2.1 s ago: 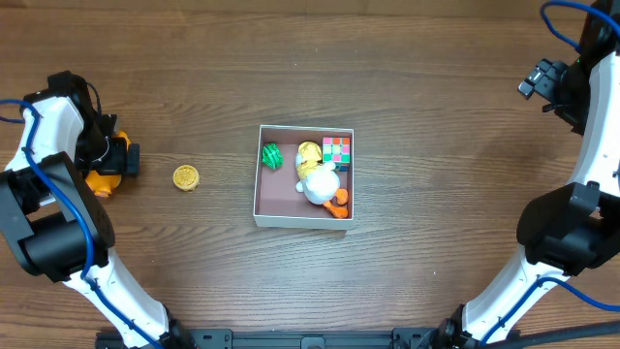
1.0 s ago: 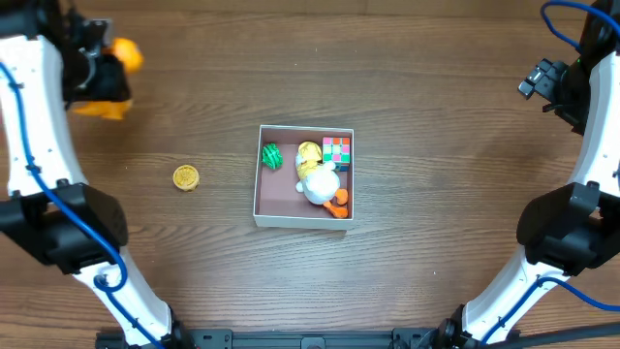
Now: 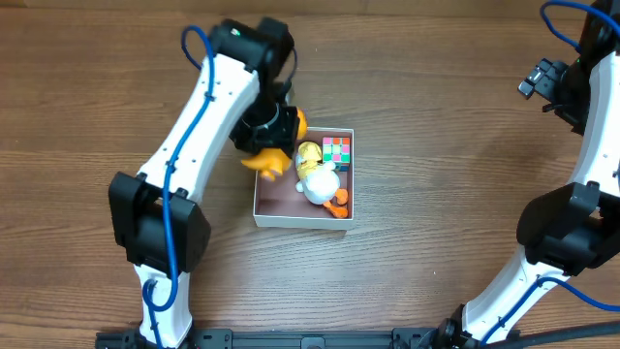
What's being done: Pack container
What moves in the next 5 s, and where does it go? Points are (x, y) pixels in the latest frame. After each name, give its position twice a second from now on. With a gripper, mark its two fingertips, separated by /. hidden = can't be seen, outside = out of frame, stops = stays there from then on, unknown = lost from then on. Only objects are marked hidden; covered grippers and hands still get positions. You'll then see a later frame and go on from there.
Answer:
orange dinosaur toy: (277, 147) (279, 178) (275, 192) stops
robot's left gripper: (264, 158)/(293, 158) (268, 172)/(301, 171) (273, 167)/(300, 167) (271, 176)/(303, 177) (260, 183)/(312, 184) (238, 195)/(291, 196) (243, 198)/(293, 198) (250, 196)/(292, 196) (250, 196)/(293, 196) (256, 198)/(295, 199) (257, 198)/(295, 198)

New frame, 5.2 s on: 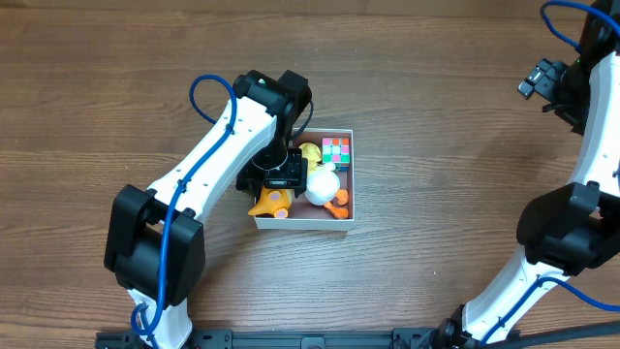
orange dinosaur toy: (275, 192) (275, 192) (275, 192) (275, 192) (275, 192) (275, 192) (276, 193) (277, 189) (279, 171) (278, 170) (278, 160)
robot's left gripper: (258, 196)/(296, 197) (258, 196)/(296, 197) (258, 196)/(297, 197) (255, 203)/(294, 204) (257, 201)/(295, 202) (261, 196)/(297, 197) (266, 196)/(292, 196) (271, 196)/(286, 196) (279, 164)/(291, 165) (278, 163)/(287, 164) (279, 162)/(284, 162)

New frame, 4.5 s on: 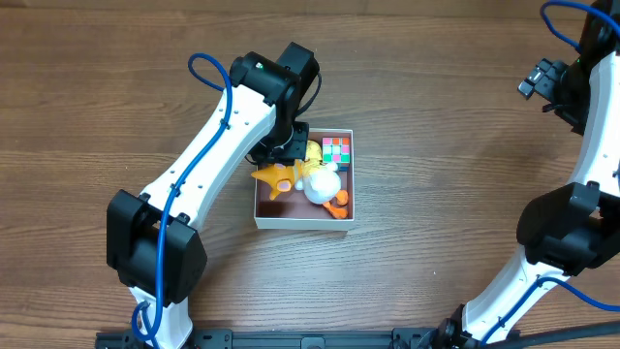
orange dinosaur toy: (278, 170) (278, 160) (277, 149) (277, 152) (277, 162) (277, 172) stops
robot's left gripper: (278, 163)/(287, 164) (279, 162)/(284, 162) (278, 145)/(283, 146) (280, 128)/(287, 129) (274, 141)/(289, 143) (272, 142)/(296, 145) (225, 137)/(274, 144) (190, 136)/(246, 140) (139, 179)/(196, 170) (160, 194)/(211, 184) (159, 180)/(206, 171)

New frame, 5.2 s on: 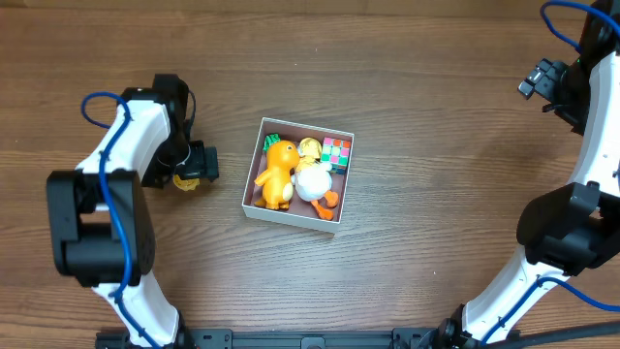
robot's left gripper: (165, 187)/(210, 180) (172, 174)/(216, 170) (174, 181)/(217, 177) (180, 181)/(211, 179) (180, 163)/(205, 161) (168, 142)/(199, 140) (171, 183)/(205, 181) (175, 188)/(208, 185) (178, 182)/(210, 179) (179, 184)/(210, 181) (182, 184)/(204, 181)

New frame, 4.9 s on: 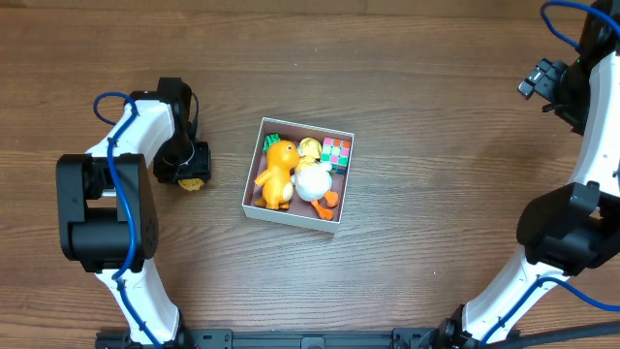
small yellow ridged disc: (191, 178) (191, 179) (211, 140) (266, 143) (311, 161) (316, 173) (321, 187) (317, 204) (313, 209) stops
robot's left gripper: (182, 184)/(205, 181) (182, 185)/(204, 183) (182, 136)/(206, 135) (268, 141)/(290, 148) (309, 158)/(331, 168) (303, 173)/(326, 183) (316, 187)/(339, 199) (309, 185)/(338, 200) (291, 163)/(333, 181) (231, 106)/(286, 119) (191, 108)/(258, 120)

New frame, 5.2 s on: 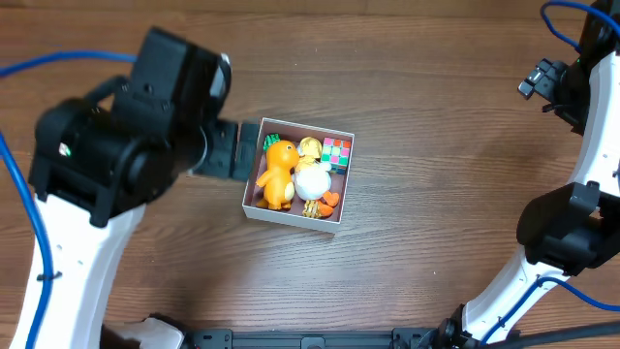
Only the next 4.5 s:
robot's left gripper: (182, 135)/(249, 148) (157, 227)/(224, 230) (144, 249)/(210, 248) (152, 227)/(218, 233) (216, 160)/(268, 189) (188, 186)/(238, 209) (167, 194)/(221, 213) (156, 191)/(213, 207) (162, 188)/(215, 200) (158, 189)/(212, 199)

